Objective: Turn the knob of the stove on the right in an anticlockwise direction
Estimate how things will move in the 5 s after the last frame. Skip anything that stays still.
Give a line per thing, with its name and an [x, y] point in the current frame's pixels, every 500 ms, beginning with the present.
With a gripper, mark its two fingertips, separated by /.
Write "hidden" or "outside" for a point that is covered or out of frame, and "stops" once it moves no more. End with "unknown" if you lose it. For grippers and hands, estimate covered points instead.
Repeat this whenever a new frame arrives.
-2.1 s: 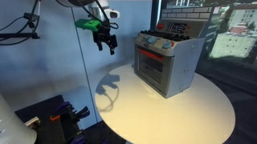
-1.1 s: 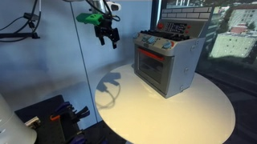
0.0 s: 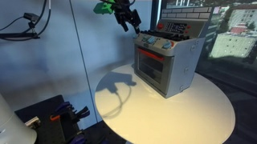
gripper: [138, 33]/[127, 32] [145, 31]/[135, 28] [150, 32]/[142, 27] [152, 35]/[146, 28] [152, 36]/[146, 28] [155, 36]/[150, 27] [160, 37]/[157, 26] [165, 39]/[163, 27] [167, 41]/[166, 28] stops

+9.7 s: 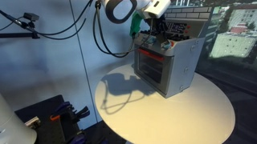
gripper: [167, 44]/[166, 31] [167, 44]/[167, 31] [168, 43]/[168, 34] [169, 45]/[169, 40] [169, 44]/[169, 42] [169, 43]/[169, 42] [170, 43]/[169, 42] [169, 43]/[168, 42] [169, 43]/[167, 42] [169, 43]/[166, 41] [167, 39]/[160, 34]

